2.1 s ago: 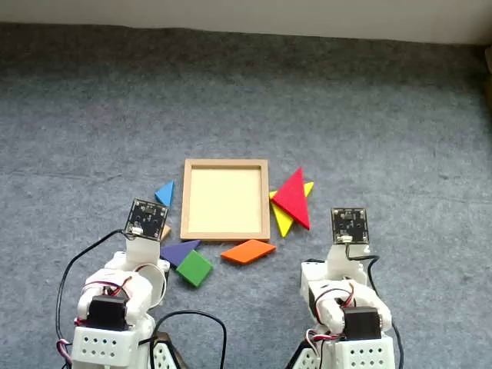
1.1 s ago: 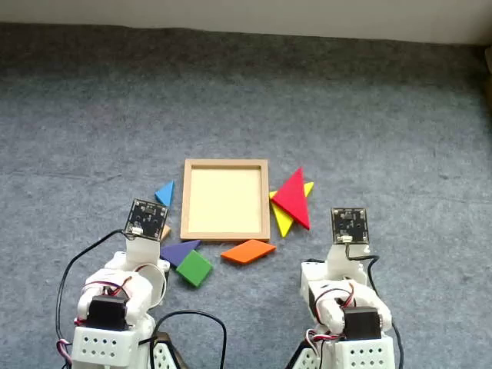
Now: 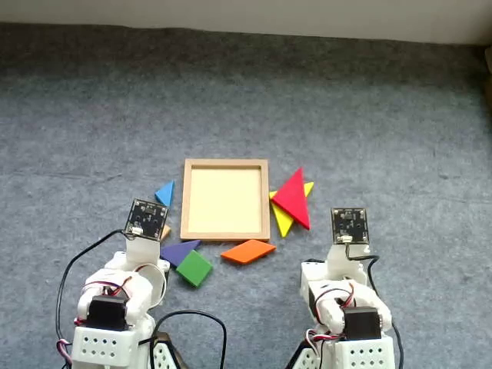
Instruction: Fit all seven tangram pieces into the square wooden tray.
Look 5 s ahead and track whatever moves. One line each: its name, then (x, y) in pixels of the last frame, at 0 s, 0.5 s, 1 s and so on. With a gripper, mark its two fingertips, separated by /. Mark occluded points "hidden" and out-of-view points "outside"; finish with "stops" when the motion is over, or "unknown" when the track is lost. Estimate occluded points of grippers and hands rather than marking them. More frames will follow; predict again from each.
large red triangle: (293, 198) (293, 198) (293, 198) (293, 198) hidden (293, 198) (293, 198) (293, 198) (295, 197) (292, 194) (277, 194)
right gripper: (314, 261)/(320, 261) (329, 250)/(335, 249) (331, 219)/(337, 218) (299, 215)/(307, 214) (283, 209)/(302, 204) (278, 204)/(314, 194) (278, 202)/(313, 193) (280, 202)/(309, 194) (283, 200)/(308, 195) (281, 197)/(304, 192) (265, 198)/(288, 192)

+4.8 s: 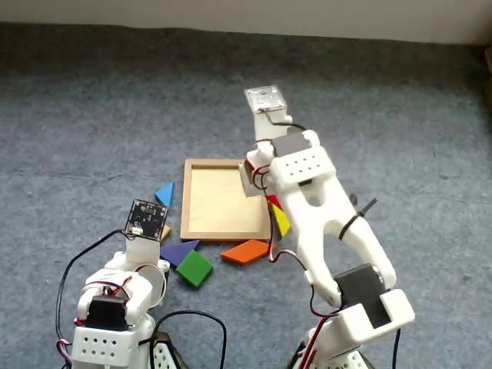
large red triangle: (285, 193) (264, 197) (252, 199) stops
right gripper: (274, 196)/(298, 191) (252, 200)/(275, 195) (238, 202)/(263, 197) (238, 199)/(266, 193) (241, 199)/(267, 191) (248, 206)/(267, 199) (250, 208)/(268, 201) (268, 199)/(287, 193) (277, 195)/(298, 193) (286, 191)/(309, 192) (297, 191)/(324, 194)

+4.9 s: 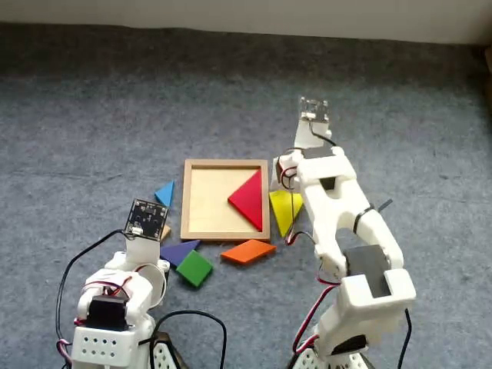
large yellow triangle: (288, 204) (289, 210) (290, 215) (290, 217) (292, 223) (295, 231) (295, 233) (295, 233) (295, 232) (292, 228) (287, 223)
right gripper: (294, 188)/(318, 192) (311, 202)/(347, 202) (323, 206)/(369, 205) (317, 195)/(361, 194) (314, 214)/(353, 206) (318, 235)/(349, 219) (310, 243)/(335, 218) (297, 252)/(317, 223) (293, 250)/(308, 222) (295, 243)/(307, 219) (303, 237)/(314, 221)

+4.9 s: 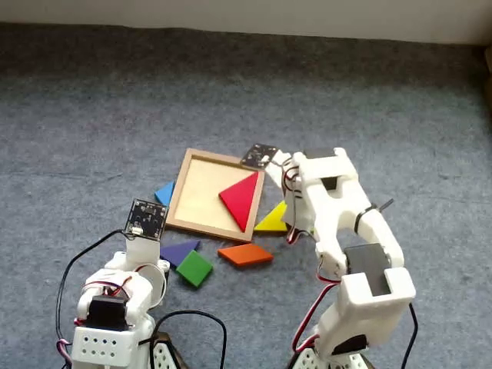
large yellow triangle: (288, 220) (285, 236) (284, 242) (284, 242) (285, 243) (286, 244) (288, 245) (287, 235) hidden (283, 230) (283, 230)
right gripper: (303, 233)/(314, 217) (305, 252)/(317, 236) (301, 260)/(316, 241) (288, 258)/(306, 238) (282, 257)/(301, 237) (284, 257)/(301, 237) (286, 256)/(301, 238) (286, 245)/(300, 228) (269, 237)/(291, 215) (291, 230)/(320, 210) (300, 234)/(329, 220)

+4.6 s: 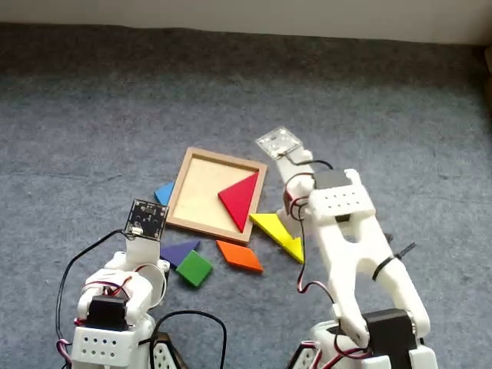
large yellow triangle: (283, 230) (283, 230) (283, 230) (279, 230) (268, 232) (260, 233) (255, 230) (251, 223) (248, 219) hidden (225, 216)
right gripper: (298, 228)/(327, 210) (300, 235)/(329, 223) (302, 241)/(328, 234) (294, 243)/(311, 237) (280, 245)/(294, 238) (267, 244)/(282, 236) (258, 239)/(273, 229) (250, 232)/(266, 221) (236, 226)/(254, 213) (227, 220)/(246, 207) (238, 218)/(257, 206)

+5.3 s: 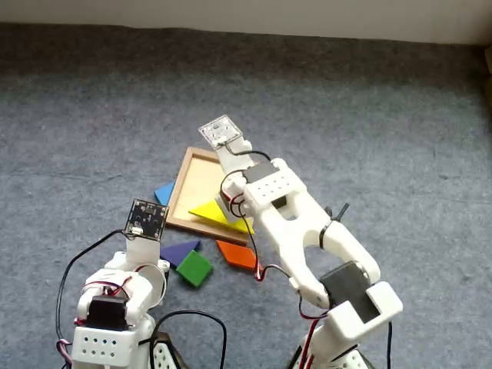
large yellow triangle: (223, 214) (210, 214) stops
left gripper: (141, 263)/(147, 264) (141, 263)/(147, 264) (141, 263)/(147, 264) (141, 263)/(147, 264) (141, 263)/(147, 264) (141, 263)/(147, 264) (141, 263)/(147, 264) (138, 249)/(145, 250) (132, 232)/(139, 234) (125, 221)/(131, 223) (120, 214)/(127, 217)
right gripper: (241, 220)/(261, 208) (224, 220)/(242, 206) (238, 222)/(255, 209) (254, 222)/(269, 211) (272, 221)/(286, 214) (289, 220)/(302, 216) (302, 226)/(311, 223) (307, 226)/(313, 224) (307, 223)/(313, 221) stops

